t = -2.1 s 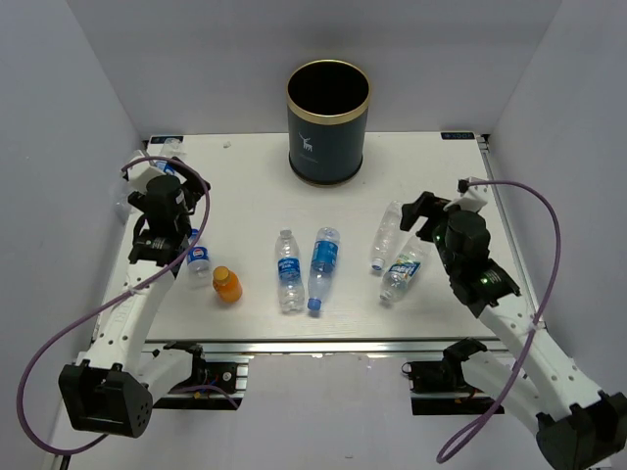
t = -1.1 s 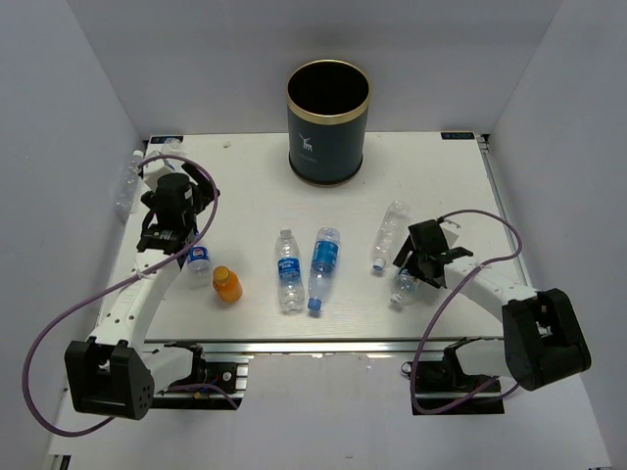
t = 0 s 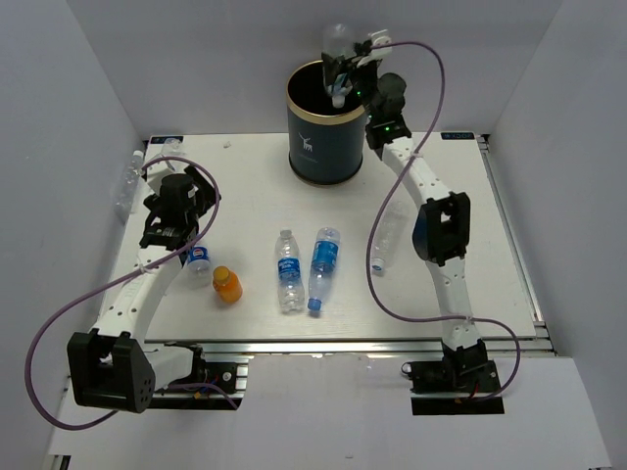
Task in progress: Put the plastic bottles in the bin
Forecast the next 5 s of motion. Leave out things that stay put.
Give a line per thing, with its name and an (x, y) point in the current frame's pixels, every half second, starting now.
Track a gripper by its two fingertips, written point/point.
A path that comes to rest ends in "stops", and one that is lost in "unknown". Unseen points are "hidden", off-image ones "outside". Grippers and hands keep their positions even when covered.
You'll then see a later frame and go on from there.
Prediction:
clear bottle with green and blue label: (338, 64) (313, 99) (324, 112) hidden hidden hidden hidden hidden hidden hidden hidden
clear unlabelled bottle: (388, 236) (388, 236) (387, 236) (386, 235) (376, 128) (342, 46) (318, 106) hidden hidden hidden hidden
blue-label bottle with blue cap: (322, 268) (322, 268) (322, 268) (322, 268) (322, 268) (322, 268) (322, 268) (324, 267) (327, 256) (329, 96) (332, 66)
robot's left gripper: (182, 207)/(208, 188) (182, 211)/(208, 191) (176, 211)/(202, 190) (174, 212)/(199, 190) (174, 214)/(199, 193) (176, 218)/(201, 197) (174, 218)/(199, 196) (176, 222)/(201, 201) (177, 228)/(202, 206) (193, 206)/(218, 187) (242, 202)/(269, 193)
robot's right gripper: (322, 52)/(351, 42) (325, 27)/(359, 11) (377, 152)/(409, 155) (382, 223)/(402, 227) (377, 115)/(393, 116) (325, 44)/(355, 36) (335, 57)/(371, 46) (318, 228)/(345, 224) (322, 247)/(335, 247) (322, 61)/(343, 58) (315, 61)/(347, 51)

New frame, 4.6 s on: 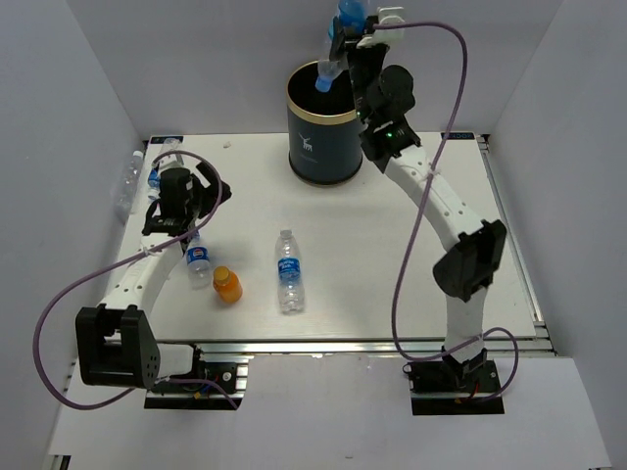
blue-label bottle with blue cap: (340, 41) (329, 75) (325, 99) (330, 102) stops
blue-label bottle with white cap: (289, 271) (289, 271) (290, 270) (296, 182) (299, 60) (309, 79) (317, 95) stops
small orange bottle: (226, 284) (226, 284) (226, 284) (226, 284) (226, 284) (226, 284) (226, 284) (225, 283) (224, 280) (229, 279) (287, 140)
robot's left gripper: (203, 203)/(228, 186) (257, 209)/(285, 204) (281, 250)/(307, 248) (292, 213)/(309, 212) (283, 31)/(305, 25) (281, 69)/(312, 60) (204, 34)/(245, 18) (148, 220)/(174, 196) (159, 246)/(182, 223) (175, 258)/(198, 237) (182, 262)/(202, 245)
robot's right gripper: (336, 19)/(358, 17) (316, 59)/(350, 49) (396, 84)/(437, 84) (425, 121)/(466, 127) (440, 129)/(479, 137) (405, 145)/(442, 141) (297, 256)/(307, 225) (233, 294)/(238, 264) (215, 290)/(223, 262) (205, 273)/(210, 261) (241, 162)/(252, 148)

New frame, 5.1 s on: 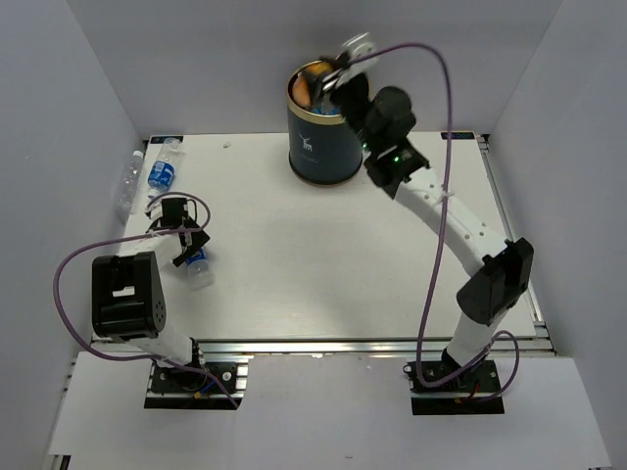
small orange bottle: (310, 85) (331, 104) (348, 103) stops
small Pepsi bottle: (198, 260) (195, 198) (267, 68) (314, 80) (330, 100) (335, 99) stops
blue-label bottle with white cap: (164, 169) (164, 169) (164, 169) (164, 169) (164, 169) (164, 169) (164, 169) (165, 171) (176, 170) (241, 173) (299, 178)
robot's left gripper: (185, 257)/(202, 243) (186, 214)/(202, 199) (261, 50)/(281, 43) (311, 57)/(329, 51) (302, 55)/(327, 48) (138, 77)/(166, 63) (159, 163)/(186, 159) (146, 166)/(173, 163) (171, 169)/(186, 167) (263, 144)/(276, 157) (294, 178)/(300, 197)
robot's right gripper: (298, 69)/(315, 59) (313, 72)/(344, 61) (370, 52)/(412, 42) (401, 117)/(441, 110) (401, 124)/(439, 117) (396, 139)/(432, 134) (400, 165)/(434, 164) (403, 168)/(437, 168) (399, 166)/(433, 165) (352, 190)/(372, 170) (329, 179)/(336, 155)

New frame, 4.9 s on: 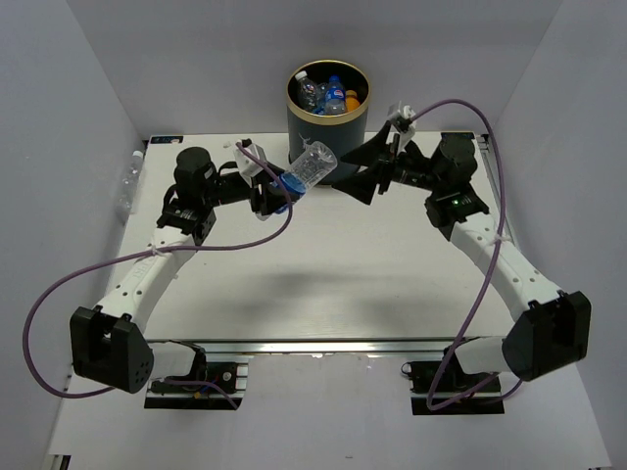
blue-label bottle with white cap: (299, 178) (302, 176) (301, 164) (336, 72) (349, 78) (346, 85) (327, 82) (334, 77) (343, 74) stops
clear unlabelled bottle: (128, 184) (128, 184) (128, 184) hidden hidden hidden (128, 184) (128, 184) (133, 183) (150, 155) (248, 126)
robot's left gripper: (292, 176)/(299, 195) (298, 182)/(302, 202) (296, 162)/(306, 194) (201, 72)/(234, 84) (147, 148)/(176, 138) (119, 159)/(148, 151) (107, 177)/(136, 169) (109, 186)/(138, 180) (119, 192)/(144, 188) (142, 182)/(156, 179) (256, 125)/(266, 139)
robot's right gripper: (332, 182)/(339, 157) (317, 176)/(317, 153) (310, 161)/(313, 144) (335, 58)/(359, 49) (347, 71)/(371, 65) (342, 74)/(370, 64) (329, 97)/(356, 82) (306, 88)/(334, 68) (317, 96)/(346, 76) (321, 108)/(350, 90) (313, 147)/(335, 119)

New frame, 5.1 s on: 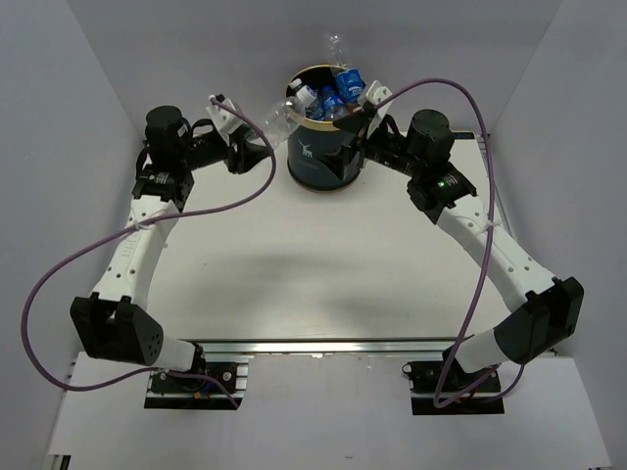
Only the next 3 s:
clear unlabelled bottle: (279, 120) (305, 136) (314, 104) (327, 67) (325, 81) (322, 90) (322, 92)
robot's left gripper: (264, 135)/(273, 150) (296, 156)/(300, 173) (291, 131)/(308, 160) (233, 101)/(265, 116) (230, 114)/(261, 125) (231, 120)/(261, 131) (222, 123)/(254, 127)
robot's right gripper: (313, 152)/(332, 123) (300, 153)/(311, 125) (298, 125)/(308, 108) (327, 46)/(350, 35) (319, 72)/(340, 60) (310, 103)/(337, 84) (317, 84)/(347, 62)

